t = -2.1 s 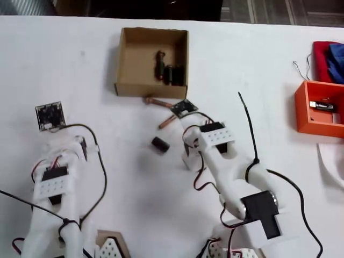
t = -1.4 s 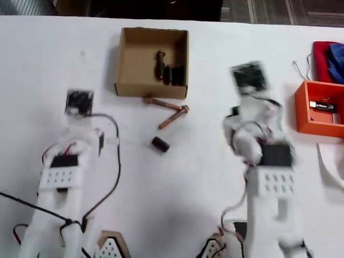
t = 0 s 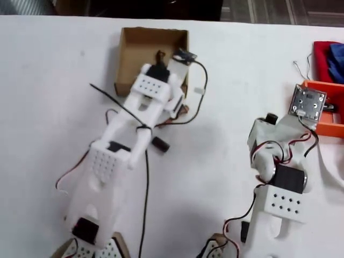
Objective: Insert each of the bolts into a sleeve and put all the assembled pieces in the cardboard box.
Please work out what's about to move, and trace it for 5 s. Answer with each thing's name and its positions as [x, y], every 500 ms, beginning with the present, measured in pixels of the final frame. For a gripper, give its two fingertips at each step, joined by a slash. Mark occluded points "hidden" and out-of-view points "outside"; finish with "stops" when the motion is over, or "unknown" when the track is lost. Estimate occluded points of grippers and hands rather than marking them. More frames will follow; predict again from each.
black sleeve: [270, 120] [270, 120] [272, 121] [284, 124] [298, 130] stops
left gripper: [160, 111]/[174, 117] [170, 113]/[182, 123] [170, 113]/[182, 122] [172, 113]/[179, 120] [174, 113]/[181, 120] [174, 113]/[181, 121] [174, 113]/[182, 121] [174, 114]/[182, 122] [174, 115]/[186, 127] [175, 116]/[189, 132] [176, 117]/[190, 131]
right gripper: [263, 121]/[276, 125] [263, 121]/[276, 125] [265, 122]/[278, 126] [277, 125]/[288, 129] [291, 128]/[303, 135] stops

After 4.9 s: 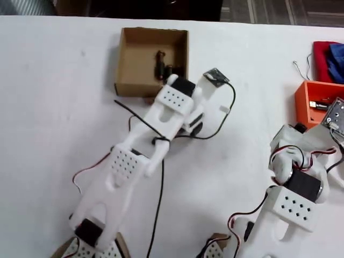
copper bolt: hidden hidden hidden hidden [144, 76] [118, 92] [136, 82] [155, 86] [168, 91] [171, 92] [170, 99]
black sleeve: [298, 130] [298, 130] [296, 129] [271, 130] [240, 129] [198, 124] [181, 125] [178, 125] stops
left gripper: [175, 116]/[191, 133] [180, 118]/[185, 124] [176, 103]/[182, 109] [159, 86]/[166, 90] [137, 77]/[146, 80] [113, 92]/[122, 95] [129, 81]/[142, 84] [148, 84]/[161, 88] [162, 88]/[174, 93] [165, 90]/[177, 94] [165, 96]/[176, 100]
right gripper: [291, 128]/[303, 135] [291, 128]/[303, 135] [289, 128]/[301, 135] [263, 129]/[277, 133] [232, 128]/[247, 130] [191, 124]/[205, 123] [174, 126]/[188, 123] [171, 126]/[185, 123] stops

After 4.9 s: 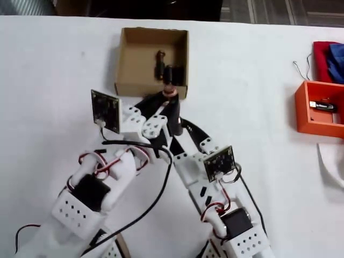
copper bolt: [170, 96] [172, 108] [176, 115] [181, 122] [188, 107] [189, 73] [161, 26] [155, 47] [153, 59] [151, 62] [150, 65]
black sleeve: [177, 126] [177, 127] [179, 127] [181, 126] [187, 110] [189, 76] [161, 25] [155, 47] [153, 58] [151, 60] [150, 64]
left gripper: [164, 94]/[176, 97] [166, 105]/[177, 109] [149, 88]/[166, 92] [133, 72]/[155, 75] [104, 100]/[122, 102] [73, 149]/[84, 149] [71, 159]/[83, 159] stops
right gripper: [170, 126]/[183, 123] [170, 127]/[183, 123] [173, 126]/[186, 122] [175, 125]/[188, 121] [180, 108]/[195, 105] [181, 76]/[197, 73] [155, 28]/[167, 26] [150, 49]/[161, 48] [147, 60]/[159, 58] [146, 62]/[157, 61] [145, 65]/[156, 63]

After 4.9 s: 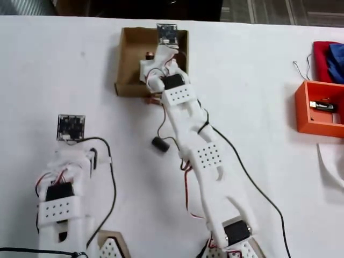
copper bolt: [150, 64] [150, 67] [149, 70] [150, 71] stops
black sleeve: [150, 63] [150, 66] [149, 68] stops
right gripper: [145, 64]/[156, 63] [145, 67]/[156, 66] [144, 69]/[155, 68] [145, 65]/[159, 63] [149, 52]/[164, 50] [163, 49]/[178, 48] [169, 54]/[183, 53] [159, 75]/[171, 66] [158, 133]/[168, 122] [158, 149]/[167, 138] [158, 150]/[166, 139]

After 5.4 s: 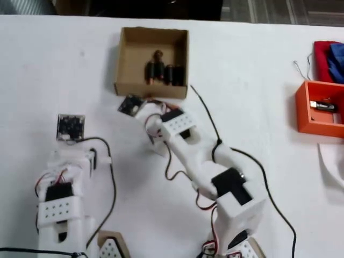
copper bolt: [162, 104] hidden [162, 104] [162, 104] [162, 104] [162, 104] [162, 104] [162, 104] [162, 104] [155, 122] [143, 136]
black sleeve: hidden hidden [214, 90] [266, 76] [279, 59] [281, 54] stops
left gripper: [74, 159]/[85, 159] [74, 159]/[85, 159] [81, 153]/[93, 154] [113, 129]/[128, 132] [140, 106]/[154, 104] [148, 110]/[158, 105] [152, 109]/[160, 102] [152, 109]/[160, 102] [152, 110]/[160, 103] [151, 124]/[158, 121] [138, 138]/[146, 138]
right gripper: [158, 149]/[164, 139] [161, 139]/[168, 130] [209, 96]/[222, 93] [257, 80]/[274, 83] [269, 61]/[288, 65] [270, 56]/[290, 60] stops

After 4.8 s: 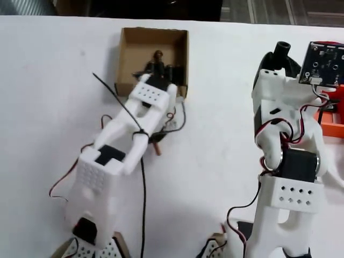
copper bolt: [153, 139] [127, 131] [115, 133] [114, 133] [116, 130] [118, 127] [115, 114] [113, 104] hidden [99, 63] [144, 55]
black sleeve: [281, 53] [281, 53] [281, 53] [275, 52] [273, 52] [273, 52] [273, 52] [266, 54] [243, 66] [214, 88] [201, 104]
left gripper: [149, 140]/[157, 139] [121, 134]/[129, 136] [111, 135]/[120, 138] [112, 129]/[121, 132] [113, 127]/[121, 131] [113, 128]/[121, 131] [112, 111]/[120, 114] [105, 107]/[113, 110] [94, 105]/[104, 107] [87, 72]/[100, 72] [128, 47]/[144, 48]
right gripper: [270, 55]/[289, 60] [270, 55]/[289, 60] [270, 55]/[289, 60] [265, 54]/[283, 58] [263, 54]/[282, 58] [263, 54]/[282, 58] [263, 54]/[282, 58] [256, 55]/[274, 59] [234, 67]/[251, 69] [206, 91]/[222, 90] [194, 106]/[209, 104]

